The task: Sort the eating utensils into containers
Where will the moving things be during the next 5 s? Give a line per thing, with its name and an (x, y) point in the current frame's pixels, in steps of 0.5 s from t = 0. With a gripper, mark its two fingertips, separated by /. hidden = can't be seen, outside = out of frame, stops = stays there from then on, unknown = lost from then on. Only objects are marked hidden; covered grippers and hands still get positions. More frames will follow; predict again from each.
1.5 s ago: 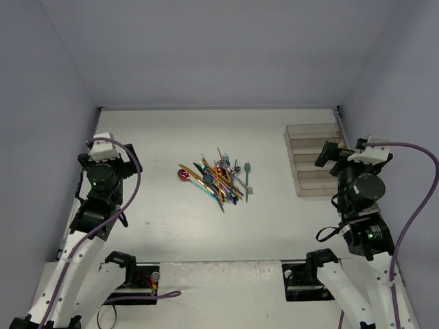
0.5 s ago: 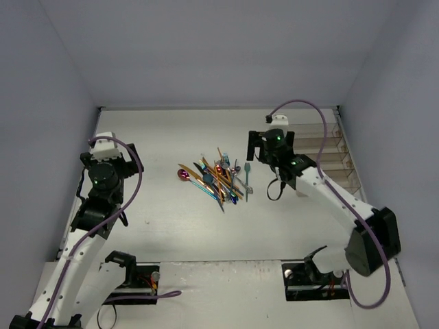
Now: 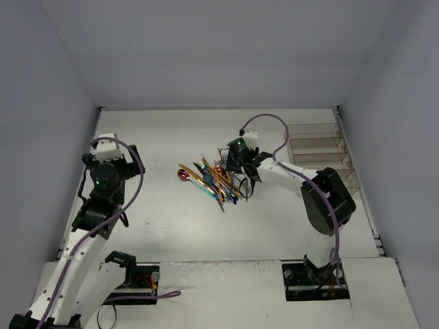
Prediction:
dark teal chopstick: (233, 179) (233, 179) (233, 179) hidden hidden hidden (312, 135) (310, 140) stops
robot's right gripper: (232, 166)/(245, 167) (231, 172)/(236, 173) (232, 174)/(235, 175) (235, 172)/(237, 172) (273, 133)/(274, 134) (324, 131)/(325, 132) (321, 124)/(321, 125) (318, 127)/(319, 130) (312, 124)/(317, 129) (241, 148)/(250, 148) (217, 183)/(224, 182)

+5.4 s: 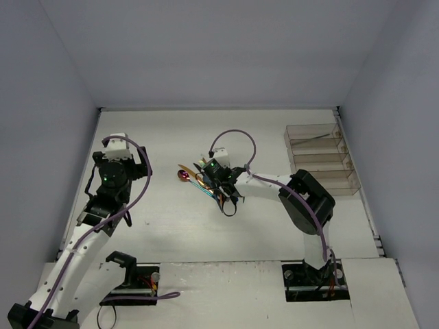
orange chopstick: (219, 182) (241, 158) (269, 134) (308, 134) (314, 137) (314, 141) stops
robot's left gripper: (116, 158)/(144, 155) (116, 158)/(144, 155) (116, 158)/(144, 155) (119, 156)/(147, 155) (120, 133)/(149, 132) (122, 132)/(151, 133) (119, 132)/(148, 133) (121, 133)/(151, 134) stops
robot's right gripper: (219, 186)/(223, 185) (221, 182)/(223, 181) (274, 131)/(275, 132) (308, 128)/(309, 129) (315, 129)/(316, 131) (311, 128)/(314, 133) (259, 134)/(266, 135) (236, 169)/(239, 168) (231, 179)/(234, 178) (229, 179)/(232, 178) (229, 179)/(231, 178)

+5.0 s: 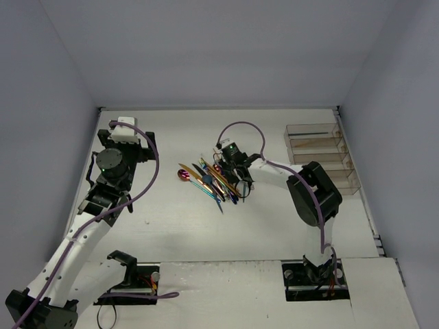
orange chopstick: (224, 166) (219, 157) (206, 162) (190, 168) (220, 143) hidden hidden hidden hidden hidden (309, 138)
ornate silver fork: (233, 175) (229, 167) (224, 171) (222, 178) (225, 189) (227, 193) stops
robot's right gripper: (229, 179)/(231, 178) (225, 174)/(227, 173) (212, 182)/(213, 181) (202, 185)/(203, 184) (199, 169)/(201, 168) (286, 128)/(288, 129) (298, 134)/(299, 136) (298, 131)/(299, 133) (295, 133)/(295, 135) (293, 125)/(297, 132) (237, 148)/(245, 146)

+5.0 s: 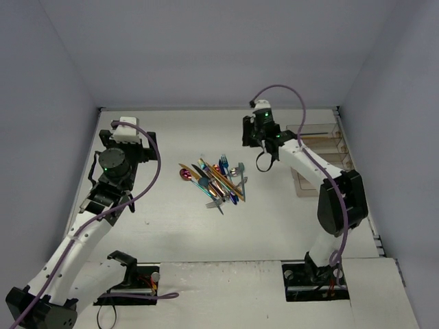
robot's right gripper: (243, 139)/(252, 138) (216, 178)/(221, 174) (220, 182)/(223, 180) (220, 180)/(222, 178) (220, 180)/(222, 178) (221, 177)/(223, 175) (223, 175)/(226, 173) (224, 178)/(226, 177) (224, 179)/(225, 178) (221, 181)/(223, 179) (219, 180)/(220, 179)

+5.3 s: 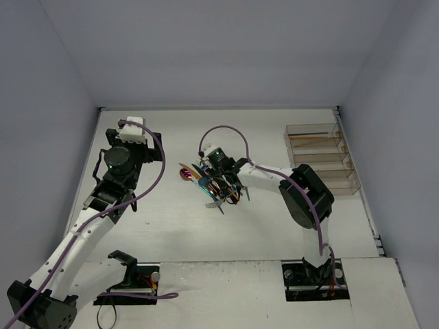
orange chopstick: (224, 182) (234, 160) (272, 143) (307, 132) (315, 129) (313, 131) hidden (310, 134) stops
ornate silver fork: (226, 194) (228, 209) (229, 215) stops
robot's right gripper: (220, 181)/(222, 180) (224, 148)/(226, 147) (260, 128)/(262, 129) (315, 126)/(316, 127) (322, 130)/(322, 131) (316, 125)/(317, 131) (275, 117)/(282, 119) (236, 162)/(241, 158) (225, 179)/(227, 176) stops

